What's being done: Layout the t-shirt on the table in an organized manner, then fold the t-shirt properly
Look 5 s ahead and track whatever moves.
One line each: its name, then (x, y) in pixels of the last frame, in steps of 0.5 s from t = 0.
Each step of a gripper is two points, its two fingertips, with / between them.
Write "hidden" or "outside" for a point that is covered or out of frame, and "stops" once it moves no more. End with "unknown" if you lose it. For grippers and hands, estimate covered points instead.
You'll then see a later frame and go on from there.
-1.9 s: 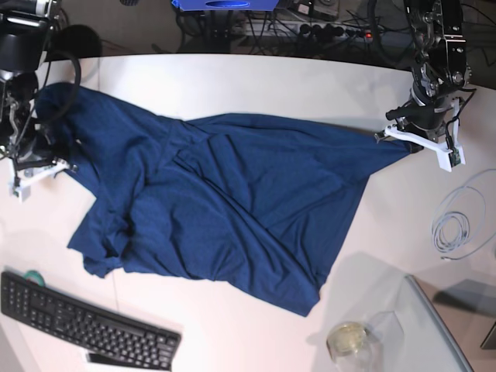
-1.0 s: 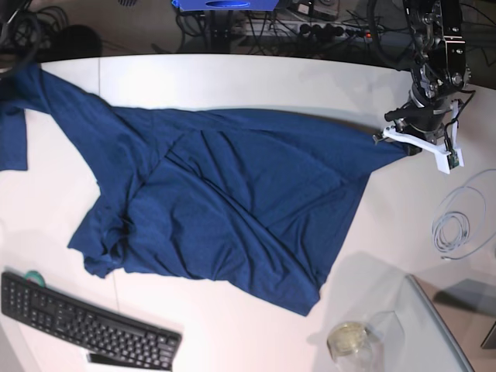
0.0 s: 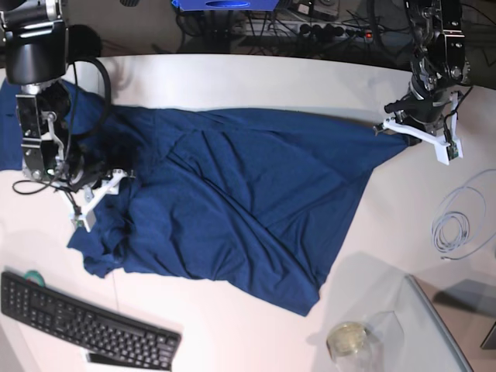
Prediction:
blue long-sleeved t-shirt: (206, 187) (205, 186) (201, 180) (199, 172) stops
robot's left gripper: (409, 141)/(408, 141) (408, 140)/(408, 140) (398, 115)/(397, 116) (402, 103)/(396, 105) (427, 101)/(404, 114) (374, 153)/(350, 164) (374, 132)/(352, 143) (366, 149)/(364, 150) (366, 148)/(354, 154) (347, 144)/(334, 150) (341, 138)/(341, 138)
robot's right gripper: (121, 189)/(102, 188) (69, 167)/(69, 167) (43, 134)/(42, 134) (40, 154)/(22, 141) (50, 167)/(28, 158) (56, 164)/(35, 156) (57, 160)/(36, 151) stops

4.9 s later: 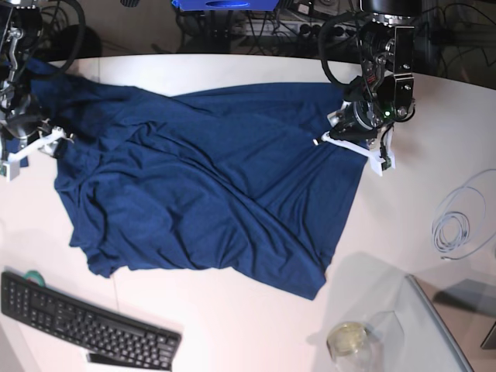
blue long-sleeved t-shirt: (199, 170) (198, 175) (197, 178) (196, 177) (195, 176) (195, 176) (195, 176) (197, 177) (207, 181) (217, 185) (219, 184)
robot's left gripper: (345, 135)/(337, 138) (347, 155)/(347, 156) (366, 175)/(366, 176) (363, 136)/(363, 137) (362, 126)/(362, 126) (362, 123)/(361, 124) (362, 123)/(361, 123) (362, 120)/(361, 120) (362, 121)/(361, 121) (360, 118)/(359, 119) (369, 111)/(369, 111)
robot's right gripper: (57, 160)/(36, 151) (57, 160)/(36, 151) (57, 159)/(36, 151) (23, 132)/(6, 119) (9, 113)/outside outside (0, 113)/outside (2, 109)/(1, 108) (25, 179)/(24, 179) (167, 234)/(165, 234) (62, 177)/(38, 163)

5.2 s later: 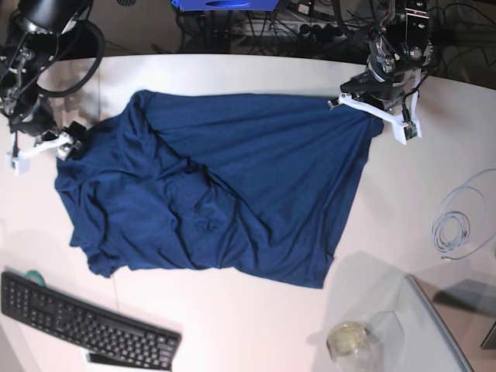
blue long-sleeved t-shirt: (219, 183) (219, 183) (215, 179) (216, 179) (216, 179) (212, 174) (210, 180) (195, 226) (159, 322) (141, 324) (154, 246)
robot's left gripper: (369, 111)/(368, 111) (369, 111)/(369, 112) (372, 112)/(371, 112) (371, 112)/(370, 112) (372, 110)/(372, 110) (371, 109)/(370, 109) (341, 165)/(340, 165) (336, 261)/(336, 262) outside outside (327, 203)/(326, 204)
robot's right gripper: (76, 160)/(54, 144) (90, 162)/(70, 145) (60, 126)/(58, 125) (60, 139)/(48, 127) (80, 152)/(65, 139) (58, 128)/(57, 128) (33, 186)/(32, 185) (15, 247)/(14, 246) outside outside (17, 178)/(15, 177)

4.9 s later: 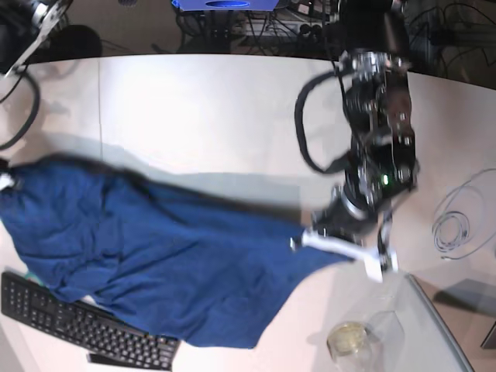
blue long-sleeved t-shirt: (151, 252) (164, 222) (177, 193) (175, 184) (175, 184) (178, 182) (187, 179) (192, 177) (195, 175) stops
robot's left gripper: (328, 250)/(327, 250) (343, 132)/(342, 132) (341, 114)/(340, 114) (346, 96)/(330, 101) (345, 110)/(320, 118) (342, 164)/(342, 164) (365, 152)/(365, 152) (379, 149)/(379, 149) (411, 166)/(406, 169) (376, 160)/(376, 160) (376, 152)/(376, 153)
robot's right gripper: (5, 196)/(4, 196) (31, 136)/(30, 135) (33, 122)/(31, 121) (22, 119)/(21, 118) (22, 119)/(21, 118) (22, 117)/(21, 116) (34, 120)/(33, 120) (43, 115)/(42, 115) (33, 154)/(17, 145) (43, 195)/(43, 195) (35, 198)/(34, 198)

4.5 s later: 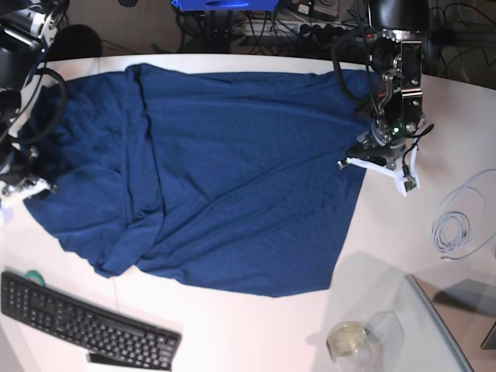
robot's left gripper: (376, 160)/(376, 160) (376, 152)/(376, 153) (380, 156)/(380, 157) (369, 107)/(369, 107) (372, 106)/(372, 106) (375, 114)/(375, 114) (378, 103)/(378, 104) (398, 107)/(398, 107) (470, 98)/(470, 98) (473, 85)/(473, 86) (473, 86)/(473, 86)
robot's right gripper: (43, 195)/(43, 195) (35, 198)/(34, 198) (11, 227)/(10, 226) (19, 162)/(18, 161) (8, 123)/(7, 123) (21, 158)/(6, 145) (6, 141)/(5, 141) outside (85, 224)/(64, 220) (132, 236)/(111, 233) (121, 232)/(121, 232)

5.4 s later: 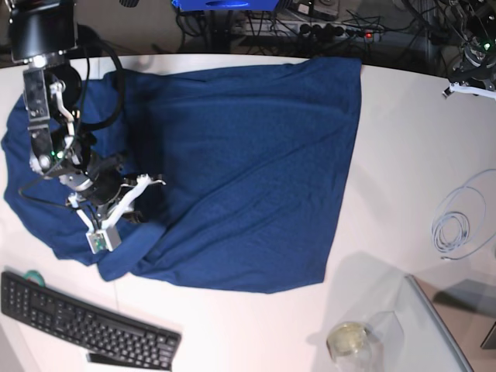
robot's left gripper: (473, 89)/(473, 89) (474, 92)/(473, 92) (473, 92)/(473, 92) (473, 89)/(472, 89) (469, 85)/(469, 85) (470, 85)/(469, 85) (470, 85)/(469, 85) (470, 90)/(470, 90) (425, 73)/(425, 73) (413, 51)/(413, 52) (410, 44)/(409, 44)
robot's right gripper: (142, 225)/(142, 225) (150, 170)/(150, 170) (167, 227)/(133, 230) (161, 234)/(136, 231) (156, 248)/(156, 248) (233, 277)/(232, 277) (261, 294)/(261, 294) (273, 263)/(251, 268) (189, 229)/(160, 230) (142, 111)/(116, 108) (129, 91)/(103, 86)

